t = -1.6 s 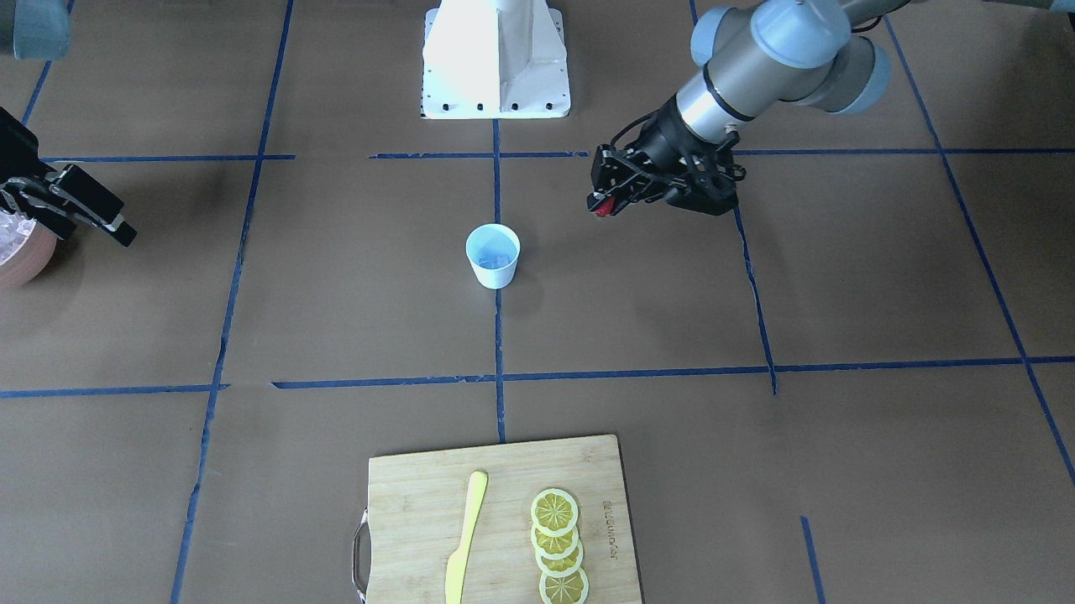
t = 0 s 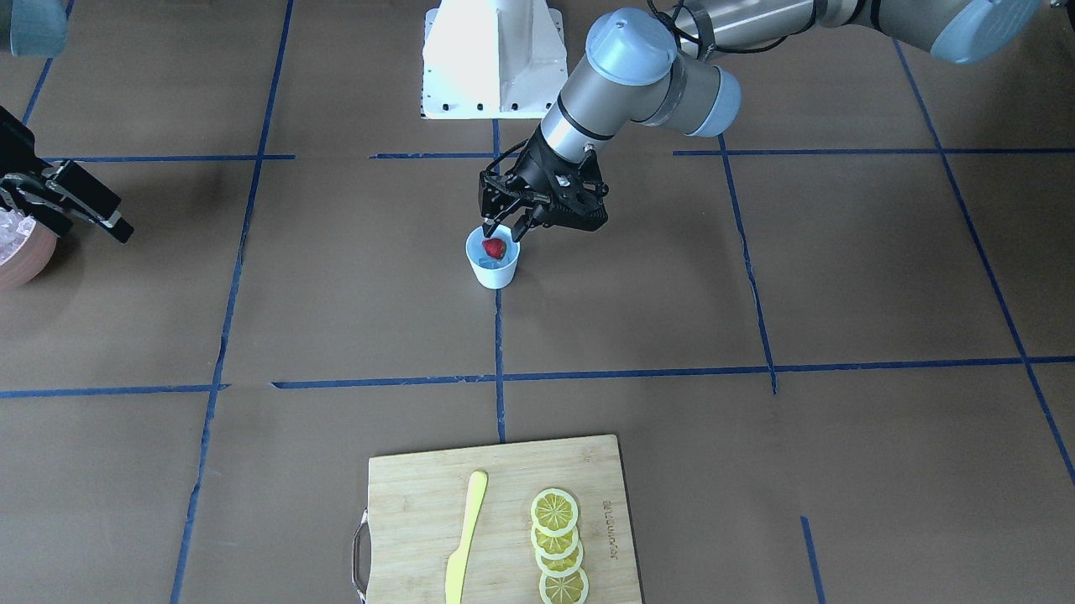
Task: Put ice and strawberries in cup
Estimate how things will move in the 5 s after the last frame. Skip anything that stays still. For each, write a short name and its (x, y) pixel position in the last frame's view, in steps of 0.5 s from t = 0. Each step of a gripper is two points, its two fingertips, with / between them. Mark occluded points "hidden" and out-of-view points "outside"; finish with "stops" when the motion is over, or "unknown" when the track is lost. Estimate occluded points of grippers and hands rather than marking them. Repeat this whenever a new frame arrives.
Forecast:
left gripper: (128, 237)/(67, 230) (88, 241)/(37, 237) (49, 245)/(8, 243) outside outside outside outside outside outside outside outside
right gripper: (487, 233)/(516, 237) (546, 238)/(577, 243) (604, 242)/(639, 248) (783, 247)/(820, 255) outside outside outside outside outside outside outside

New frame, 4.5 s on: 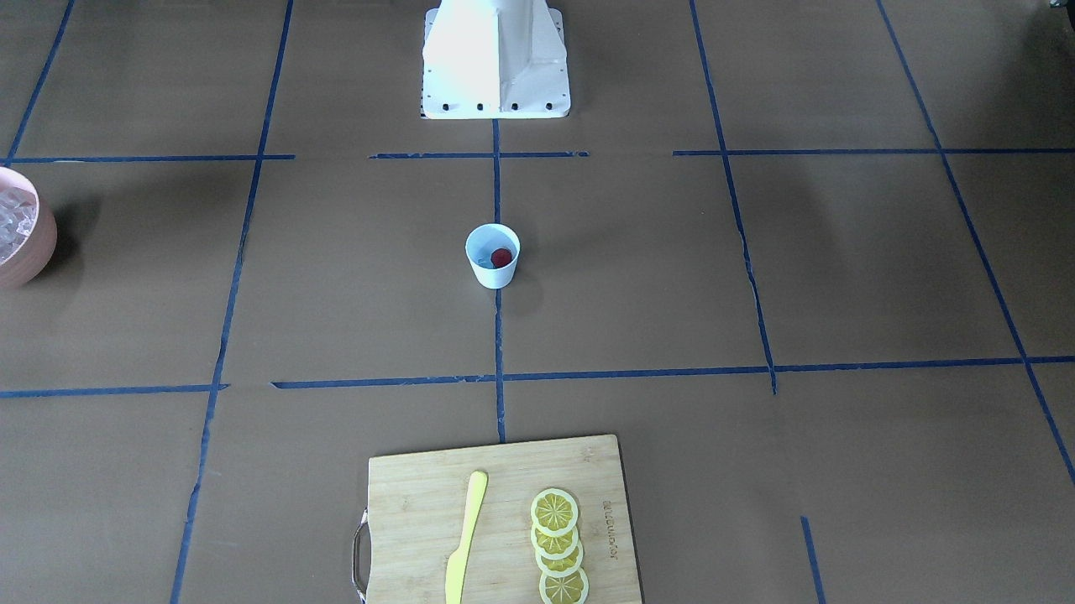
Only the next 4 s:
right gripper: outside outside outside outside outside (1054, 200)/(1073, 207) (1052, 202)/(1073, 209) (1046, 204)/(1073, 211) (1031, 208)/(1073, 215)

